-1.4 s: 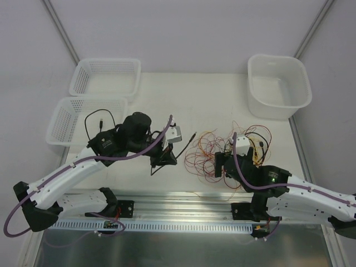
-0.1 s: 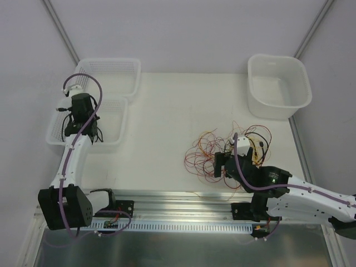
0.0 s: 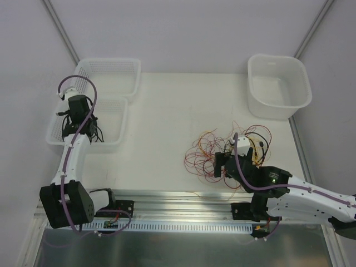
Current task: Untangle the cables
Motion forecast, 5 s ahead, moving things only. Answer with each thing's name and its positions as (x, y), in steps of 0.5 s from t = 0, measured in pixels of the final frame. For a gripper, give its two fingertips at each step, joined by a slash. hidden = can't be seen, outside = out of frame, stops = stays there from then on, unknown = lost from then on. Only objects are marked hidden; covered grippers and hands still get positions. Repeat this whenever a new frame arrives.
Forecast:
black cable: (80, 126) (83, 126) (87, 127) stops
black cable: (255, 149) (255, 149) (255, 149) (253, 149) (247, 151) (244, 152) (242, 154) (239, 148) (229, 132) (223, 129) (220, 139)
thick red wire: (244, 155) (244, 155) (244, 155) (242, 156) (235, 158) (229, 161) (226, 164) (224, 162) (218, 156) (215, 157) (215, 160)
thick yellow wire: (251, 155) (251, 155) (251, 155) (249, 156) (245, 158) (243, 159) (243, 159) (238, 156) (226, 148) (219, 149) (220, 155)
tangle of thin coloured wires: (214, 157) (214, 157) (214, 157) (212, 158) (205, 158) (200, 157) (200, 156) (199, 155) (198, 154) stops
robot's left gripper: (85, 117)/(86, 117) (89, 127)/(101, 118) (89, 112)/(108, 103) (120, 116)/(139, 116) (132, 123)/(148, 125) (150, 134)/(164, 137) (160, 146)/(175, 150) (162, 151)/(177, 156) (162, 151)/(178, 156) (165, 147)/(179, 154) (185, 147)/(197, 159)
robot's right gripper: (214, 163)/(235, 159) (215, 164)/(235, 160) (215, 160)/(236, 157) (220, 156)/(240, 157) (174, 157)/(191, 150) (213, 138)/(231, 139) (232, 138)/(242, 141) (231, 142)/(233, 143) (218, 124)/(218, 124) (222, 127)/(222, 127) (212, 137)/(213, 137)

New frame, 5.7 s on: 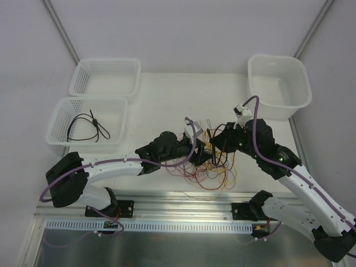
black cable: (219, 145) (219, 146) (227, 143) (236, 139) (253, 114) (240, 139) (223, 151) (217, 153) (212, 149) (203, 138) (198, 134)
robot's left gripper: (206, 144)/(213, 154) (212, 148)/(212, 150) (201, 143)/(202, 143) (181, 146)/(182, 146) (178, 150)/(178, 150) (173, 147)/(185, 149) (180, 139)/(195, 150) (205, 144)/(218, 158) (208, 145)/(209, 146) (188, 133)/(189, 133) (181, 133)/(182, 134)
robot's right gripper: (212, 140)/(212, 140) (211, 141)/(211, 141) (219, 148)/(219, 148) (237, 138)/(238, 138) (275, 97)/(275, 97) (242, 112)/(242, 112) (219, 126)/(219, 126) (212, 132)/(212, 132) (205, 134)/(211, 133) (215, 144)/(228, 143) (211, 151)/(217, 152)

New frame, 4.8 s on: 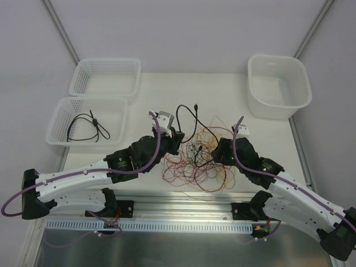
black cable: (199, 135) (196, 133) (198, 132) (200, 130) (202, 132) (200, 135) (187, 133) (177, 135) (172, 136) stops
robot's left gripper: (182, 132)/(183, 132) (180, 135)/(181, 136) (177, 136)/(178, 136) (174, 136)/(174, 137) (173, 136)/(173, 137) (186, 144)/(187, 144) (196, 148)/(197, 149) (191, 150)/(194, 152) (190, 146)/(195, 150) (184, 144)/(189, 148) (192, 152)/(192, 152)
robot's right gripper: (213, 153)/(223, 153) (215, 141)/(216, 141) (219, 127)/(219, 127) (238, 133)/(238, 133) (232, 140)/(232, 140) (222, 138)/(223, 138) (192, 135)/(192, 135) (185, 135)/(186, 135) (181, 135)/(181, 135) stops

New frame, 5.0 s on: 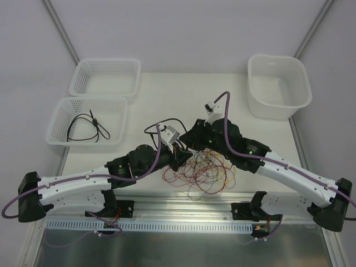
black cable: (170, 137) (160, 134) (117, 108) (88, 117) (92, 126) stops
thick red wire: (215, 162) (215, 162) (215, 162) (215, 162) (215, 162) (215, 162) (213, 162) (209, 161) (203, 153) (198, 147) (198, 147)
thick yellow wire: (215, 155) (215, 155) (215, 155) (215, 155) (215, 155) (215, 155) (214, 154) (211, 152) (207, 139) (204, 131) (204, 131)
tangle of thin coloured wires: (194, 161) (194, 161) (194, 161) (194, 161) (194, 161) (194, 161) (192, 160) (188, 156) (186, 147) (185, 140) (185, 140)
robot's left gripper: (191, 152)/(192, 152) (179, 142)/(180, 142) (135, 99)/(135, 99) (106, 110)/(107, 110) (95, 116)/(110, 110) (126, 98)/(146, 102) (153, 135)/(168, 141) (156, 142)/(170, 146) stops
robot's right gripper: (180, 137)/(181, 137) (193, 140)/(210, 138) (220, 143)/(239, 140) (218, 146)/(238, 142) (212, 148)/(233, 143) (206, 152)/(227, 147) (202, 166)/(219, 162) (192, 139)/(192, 139) (189, 134)/(201, 132) (204, 147)/(211, 145) (201, 147)/(206, 146)

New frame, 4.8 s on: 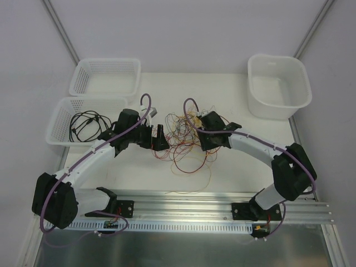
thick red wire: (198, 147) (198, 147) (199, 146) (224, 132) (252, 117) (254, 93) (270, 68) (281, 72) (271, 83) (269, 81) (269, 81)
robot's right gripper: (202, 147)/(208, 146) (200, 149)/(202, 148) (201, 148)/(201, 148) (256, 105)/(256, 105) (281, 97)/(281, 97) (265, 68)/(265, 68) (303, 14)/(303, 14) (298, 43)/(298, 43) (269, 70)/(284, 79) (240, 82)/(258, 89) (206, 146)/(221, 145)

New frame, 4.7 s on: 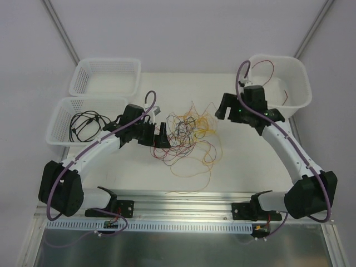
thick yellow wire: (206, 133) (205, 131) (204, 129) (211, 117) (256, 101) (224, 108) (227, 111) (232, 116) (236, 128) (216, 126) (204, 133)
robot's left gripper: (156, 143)/(170, 146) (155, 142)/(170, 145) (155, 146)/(170, 148) (155, 151)/(171, 152) (156, 150)/(171, 152) (176, 135)/(187, 151) (204, 134)/(214, 152) (218, 132)/(220, 135) (215, 123)/(216, 124) (203, 86)/(204, 86) (193, 120)/(194, 120)
robot's right gripper: (217, 114)/(233, 117) (203, 149)/(215, 148) (204, 148)/(204, 148) (222, 108)/(222, 108) (256, 98)/(256, 98) (232, 107)/(232, 107) (240, 108)/(240, 108) (237, 114)/(237, 114) (250, 122)/(250, 122) (234, 134)/(234, 134) (211, 138)/(211, 138)

